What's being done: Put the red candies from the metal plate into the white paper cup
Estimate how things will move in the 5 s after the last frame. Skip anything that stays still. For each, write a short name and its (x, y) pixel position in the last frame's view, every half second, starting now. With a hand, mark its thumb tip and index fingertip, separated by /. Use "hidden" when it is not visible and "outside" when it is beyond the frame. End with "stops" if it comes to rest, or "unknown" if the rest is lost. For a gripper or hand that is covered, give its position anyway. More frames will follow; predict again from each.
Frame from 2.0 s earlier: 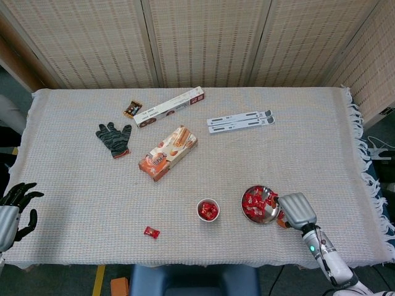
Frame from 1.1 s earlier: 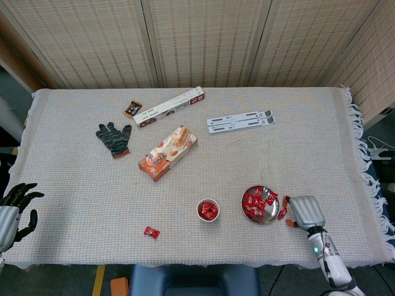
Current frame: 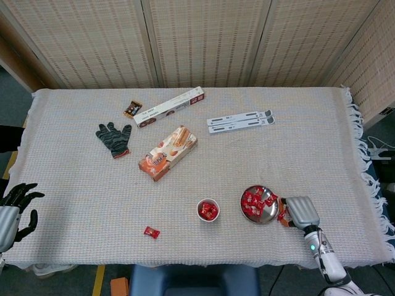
red wrapped candy: (281, 215) (280, 216) (260, 208) (225, 207) (210, 206) (205, 205) (204, 206) (203, 207) (203, 207) hidden hidden
right robot hand: (281, 220)/(281, 212) (278, 220)/(279, 212) (257, 216)/(258, 205) (225, 211)/(224, 202) (210, 212)/(208, 202) (205, 212)/(203, 202) (205, 211)/(202, 201) (211, 210)/(205, 196) (223, 202)/(218, 188) (201, 213)/(195, 200) (184, 221)/(178, 209)

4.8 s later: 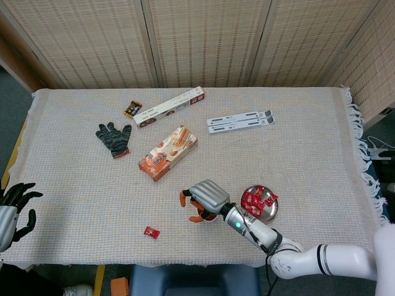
red wrapped candy: (152, 232) (152, 232) (152, 232) (152, 232) (151, 232) (150, 232) (149, 232) (150, 231) (149, 224) (174, 207) (193, 205)
left robot hand: (32, 210)/(43, 195) (31, 210)/(41, 194) (29, 210)/(39, 195) (27, 211)/(38, 196) (26, 211)/(37, 197) (25, 210)/(36, 196) (25, 206)/(35, 193) (25, 201)/(36, 187) (27, 194)/(37, 182) (27, 201)/(38, 188) (27, 209)/(38, 195)
right robot hand: (189, 219)/(183, 206) (177, 224)/(172, 213) (164, 232)/(159, 223) (161, 236)/(155, 227) (158, 237)/(152, 228) (154, 236)/(148, 228) (153, 237)/(148, 229) (153, 236)/(149, 228) (152, 228)/(149, 221) (177, 211)/(174, 204) (196, 211)/(193, 202)

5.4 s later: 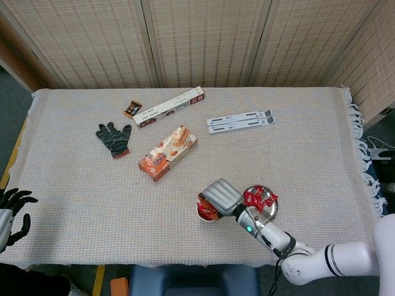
red wrapped candy: (256, 212) hidden hidden hidden (256, 212) (256, 212) (256, 212) (255, 212) (249, 211) (233, 210) (213, 209)
right robot hand: (209, 215)/(204, 204) (212, 213)/(209, 204) (212, 215)/(206, 203) (227, 208)/(221, 197) (247, 210)/(241, 197) (254, 217)/(248, 203) (257, 218)/(252, 205) (256, 218)/(252, 207) (249, 216)/(246, 207) (233, 214)/(232, 206) (215, 213)/(214, 205)

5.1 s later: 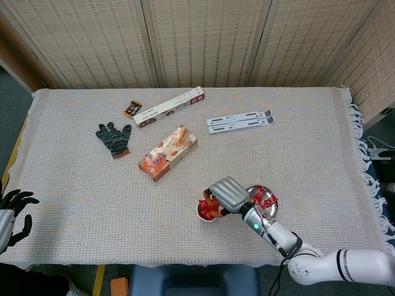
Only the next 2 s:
red wrapped candy: (209, 209) (204, 212) stops
right robot hand: (211, 213)/(210, 205) (205, 215)/(203, 207) (207, 216)/(202, 207) (216, 214)/(209, 203) (244, 205)/(236, 189)

